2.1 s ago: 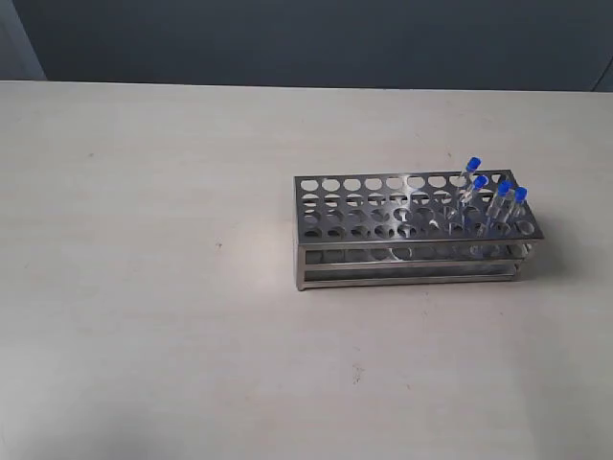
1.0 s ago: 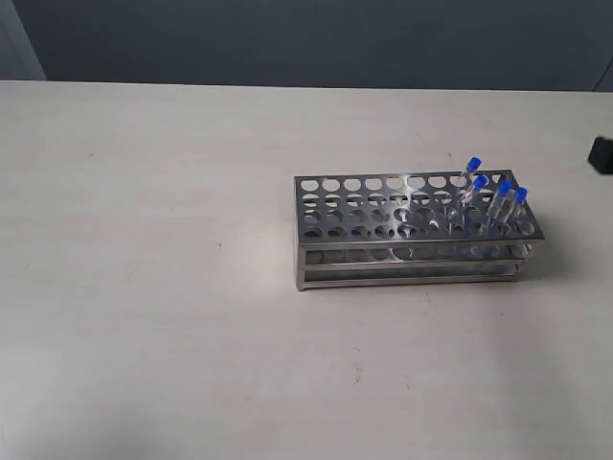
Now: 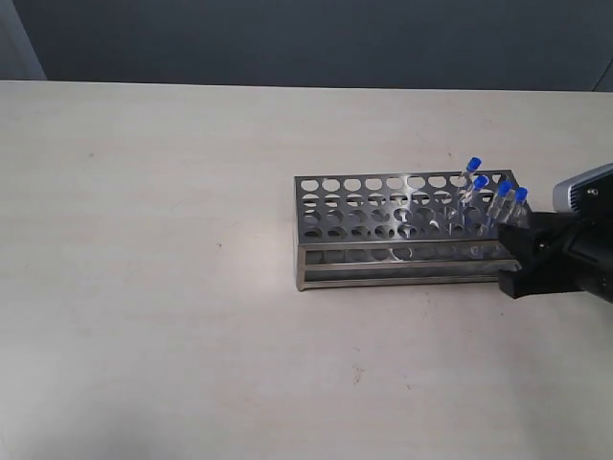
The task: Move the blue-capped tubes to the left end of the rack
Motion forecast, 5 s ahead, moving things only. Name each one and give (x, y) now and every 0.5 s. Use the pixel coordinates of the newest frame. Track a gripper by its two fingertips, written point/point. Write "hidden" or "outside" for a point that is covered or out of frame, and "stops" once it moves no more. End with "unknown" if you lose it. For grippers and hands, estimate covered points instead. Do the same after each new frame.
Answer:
blue-capped test tube: (506, 221) (506, 221) (506, 221) (506, 221) (506, 221) (507, 220) (521, 196) (503, 160) (411, 151) (319, 143) (318, 163)
robot's right gripper: (501, 230)/(533, 216) (506, 207)/(539, 194) (499, 212)/(531, 199) (508, 204)/(541, 192) (506, 185)/(540, 172) (516, 195)/(530, 190) (523, 178)/(536, 174) (543, 85)/(558, 80) (327, 82)/(337, 75) (318, 118)/(327, 112) (318, 139)/(326, 133)

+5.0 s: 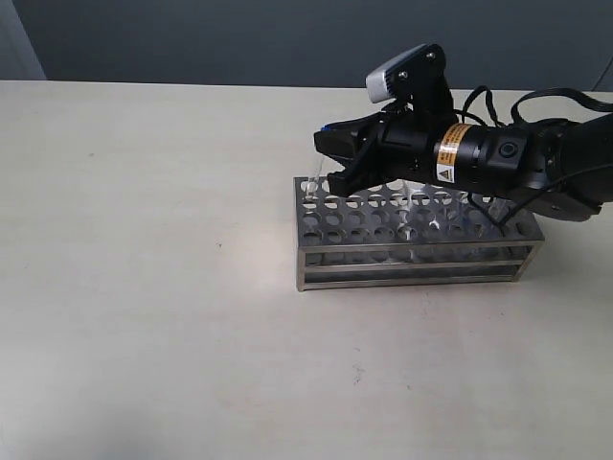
blue-capped test tube: (318, 163) (317, 166) (315, 177) (312, 188) (310, 196) stops
blue-capped test tube: (490, 217) (490, 217) (490, 217) (490, 217) (490, 217) (490, 217) (490, 215) (490, 212) (494, 156) (471, 109) (338, 132)
robot's right gripper: (318, 139)/(326, 133) (315, 144)/(323, 137) (308, 148)/(323, 135) (403, 87)/(409, 84) (506, 178)/(533, 172) (506, 197)/(541, 188) (485, 203)/(519, 194) (496, 181)/(507, 178) (522, 139)/(535, 136) (489, 38)/(501, 33) (334, 86)/(343, 79)

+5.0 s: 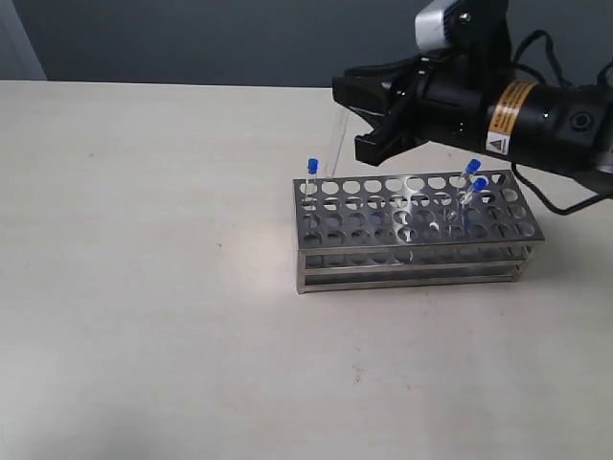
blue-capped test tube: (338, 132) (320, 166) (314, 173) (310, 203) (308, 221) stops
blue-capped test tube: (462, 206) (462, 206) (462, 206) (462, 206) (462, 206) (462, 206) (461, 207) (460, 208) (459, 206) (463, 193) (469, 181)
robot's right gripper: (334, 86)/(343, 79) (315, 123)/(323, 116) (308, 126)/(316, 120) (305, 137)/(313, 129) (307, 118)/(327, 101) (404, 107)/(430, 91) (474, 161)/(502, 151) (464, 183)/(489, 175) (465, 184)/(478, 181) (468, 178)/(480, 175) (479, 159)/(491, 155)

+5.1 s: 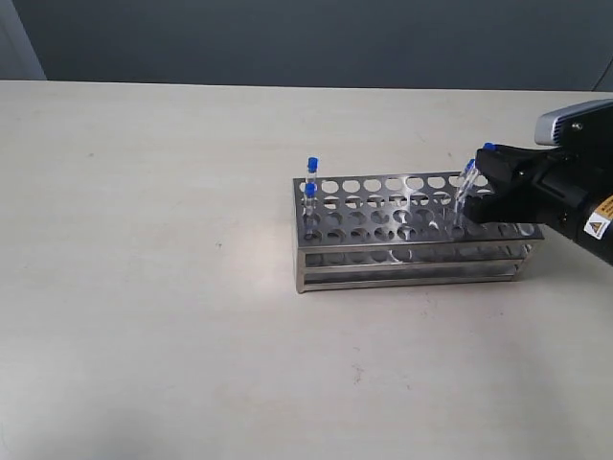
blue-capped test tube: (470, 178) (460, 161) (434, 146) (353, 161) (308, 175) (310, 186) (307, 189) (312, 180) (315, 178) (311, 195) (307, 207)
robot's right gripper: (480, 155)/(492, 151) (477, 134)/(489, 129) (449, 121)/(460, 116) (335, 134)/(345, 126) (318, 158)/(327, 150) (318, 162)/(327, 154) (309, 171)/(317, 163) (312, 163)/(320, 155) (327, 158)/(336, 150) (327, 167)/(335, 159) (321, 185)/(328, 177)

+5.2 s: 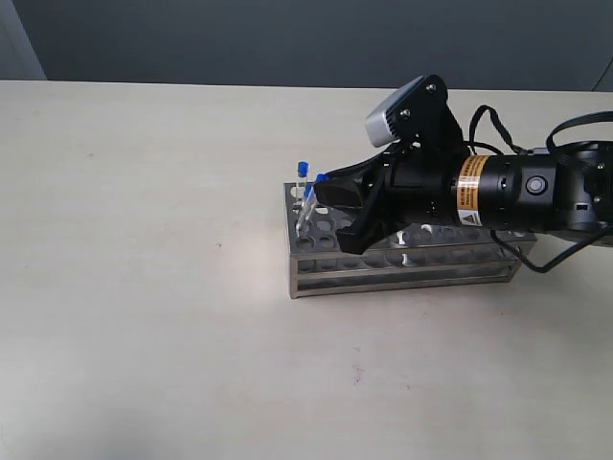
blue-capped test tube: (306, 212) (306, 212) (304, 227) (304, 236) stops
blue-capped test tube: hidden hidden hidden (449, 195) (448, 193) (447, 191) (447, 191) (442, 191) (458, 161) (459, 129) (406, 152)
robot's right gripper: (316, 190)/(324, 182) (315, 190)/(323, 182) (310, 188)/(325, 175) (421, 95)/(443, 87) (472, 152)/(514, 142) (456, 172)/(494, 163) (457, 147)/(496, 138) (432, 157)/(467, 149) (458, 119)/(470, 116) (453, 80)/(465, 76) (340, 129)/(350, 122)

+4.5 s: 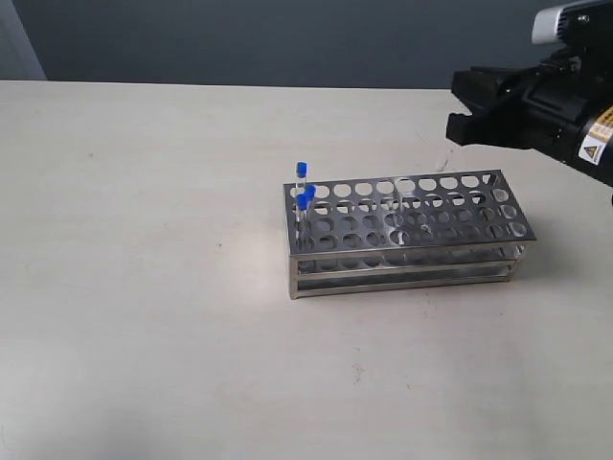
blue-capped test tube: (459, 129) (406, 152) (354, 174) (302, 196) (305, 206) (306, 208) (303, 207) (302, 224) (304, 251) (305, 257) (305, 257)
robot's right gripper: (453, 80)/(465, 76) (340, 129)/(350, 122) (323, 149)/(332, 142) (289, 152)/(298, 144) (294, 163)/(303, 155) (291, 167)/(299, 160) (287, 163)/(296, 155) (283, 186)/(291, 178) (280, 173)/(289, 162) (497, 19)/(497, 19) outside

